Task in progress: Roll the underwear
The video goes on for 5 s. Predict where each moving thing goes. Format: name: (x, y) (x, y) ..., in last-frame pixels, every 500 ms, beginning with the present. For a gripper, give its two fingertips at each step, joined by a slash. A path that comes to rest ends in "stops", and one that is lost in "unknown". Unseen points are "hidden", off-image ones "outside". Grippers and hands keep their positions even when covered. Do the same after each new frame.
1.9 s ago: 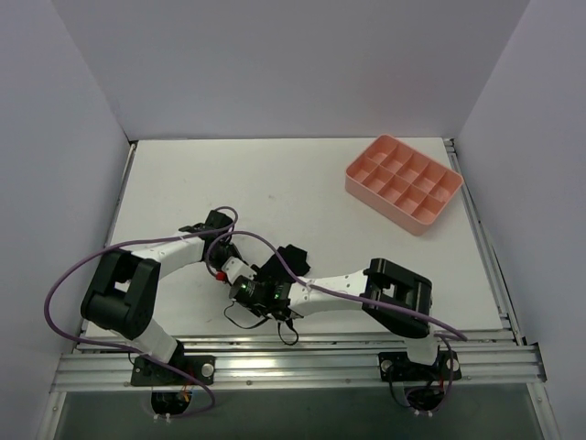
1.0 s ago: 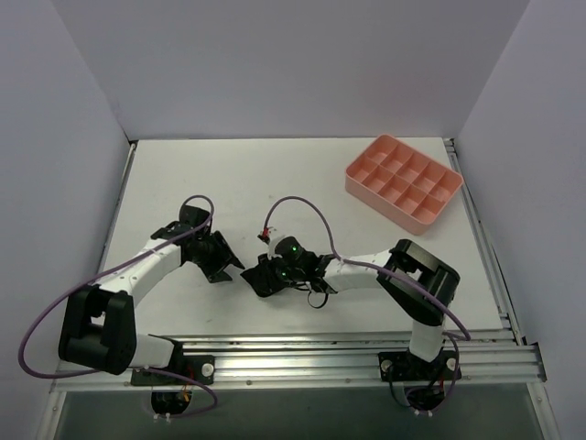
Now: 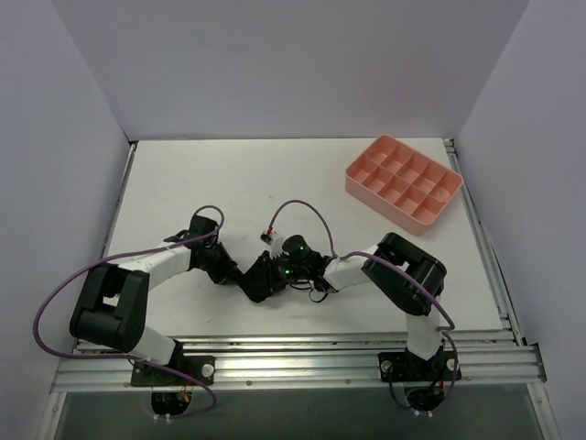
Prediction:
robot's left gripper: (245, 281)/(246, 280) (247, 285)/(248, 284) (248, 288)/(249, 287) (234, 281)/(246, 273) (234, 287)/(248, 277) (232, 289)/(248, 277) (244, 281)/(250, 276) (250, 280)/(255, 275) (250, 280)/(256, 276) (249, 282)/(255, 277) (225, 271)/(239, 262)
robot's right gripper: (250, 293)/(253, 291) (253, 297)/(263, 289) (254, 299)/(263, 290) (268, 290)/(269, 289) (262, 287)/(264, 286) (255, 287)/(257, 287) (254, 287)/(257, 286) (257, 284)/(268, 277) (249, 288)/(259, 277) (257, 285)/(259, 282) (250, 283)/(251, 283)

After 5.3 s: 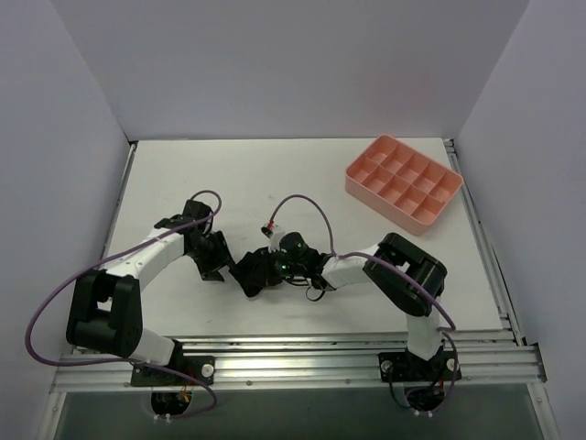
robot's left gripper: (224, 279)/(238, 271) (226, 274)/(241, 265) (230, 276)/(245, 266) (222, 280)/(240, 268) (229, 288)/(244, 276) (239, 280)/(244, 277) (240, 281)/(245, 278) (240, 283)/(245, 280) (238, 283)/(246, 279) (220, 265)/(237, 259) (216, 277)/(234, 269)
robot's right gripper: (248, 284)/(249, 283) (247, 286)/(247, 286) (247, 286)/(247, 286) (247, 285)/(248, 285) (247, 285)/(247, 285) (247, 285)/(256, 282) (246, 297)/(257, 287) (235, 294)/(245, 282) (242, 285)/(244, 284) (242, 283)/(243, 282) (248, 281)/(249, 280)

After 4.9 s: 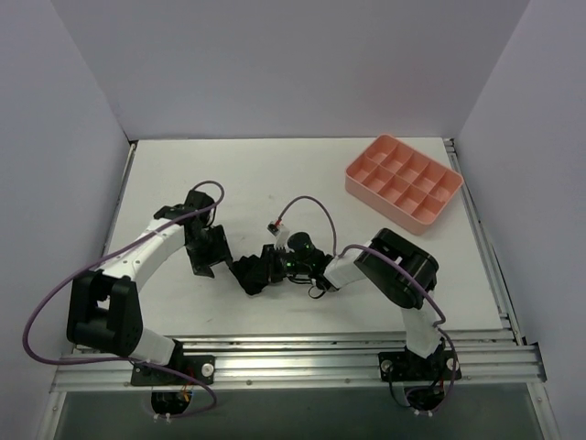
black underwear: (250, 274) (251, 274) (252, 275) (255, 276) (256, 275) (258, 276) (261, 277) stops
robot's left gripper: (214, 277)/(233, 268) (223, 274)/(241, 263) (231, 275)/(250, 264) (243, 273)/(247, 270) (245, 274)/(249, 271) (245, 275)/(250, 273) (232, 259)/(248, 252) (234, 274)/(251, 266) (244, 275)/(262, 267) (254, 276)/(266, 270) (253, 276)/(265, 272)
robot's right gripper: (248, 281)/(249, 280) (249, 281)/(250, 281) (247, 281)/(248, 281) (250, 279)/(254, 279) (247, 283)/(256, 278) (250, 284)/(251, 283) (259, 283)/(260, 283) (262, 284)/(263, 284) (262, 284)/(263, 284) (263, 280)/(267, 281) (268, 270)/(278, 268)

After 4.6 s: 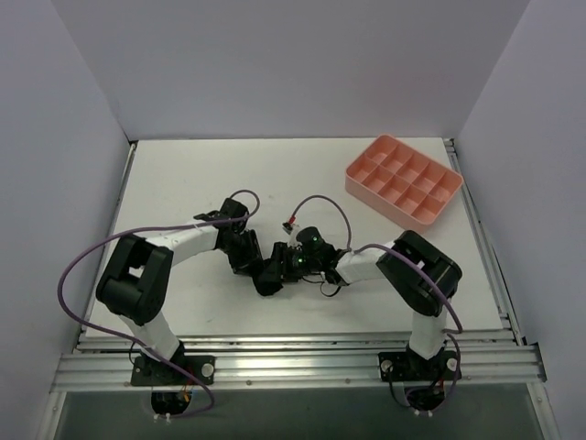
black underwear: (267, 278) (264, 278) (261, 279) (254, 281) (252, 282) (260, 282) (285, 268) (358, 198) (394, 181) (393, 188) (393, 188)
robot's left gripper: (254, 276)/(266, 271) (252, 277)/(264, 273) (249, 277)/(261, 274) (242, 278)/(254, 275) (237, 276)/(253, 271) (218, 252)/(234, 241) (215, 257)/(231, 247) (230, 262)/(244, 253) (234, 265)/(248, 255) (233, 268)/(247, 259) (232, 270)/(247, 261)
robot's right gripper: (262, 279)/(268, 279) (267, 270)/(278, 267) (259, 278)/(273, 275) (253, 285)/(258, 284) (253, 285)/(255, 285) (263, 286)/(266, 286) (286, 273)/(288, 273) (372, 182)/(375, 183) (396, 181)/(398, 182) (391, 194)/(394, 195) (390, 195)/(393, 196)

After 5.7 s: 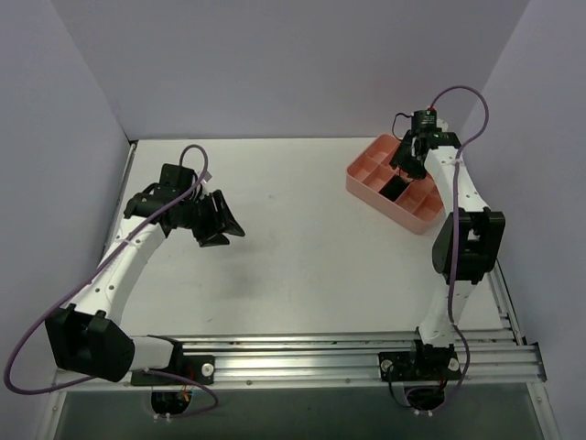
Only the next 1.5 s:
robot's left gripper: (229, 242)/(244, 234) (207, 211)/(232, 201) (205, 201)/(228, 196) (207, 197)/(231, 193)
robot's right gripper: (395, 168)/(405, 173) (354, 177)/(384, 187) (367, 189)/(396, 196) (364, 177)/(394, 184)

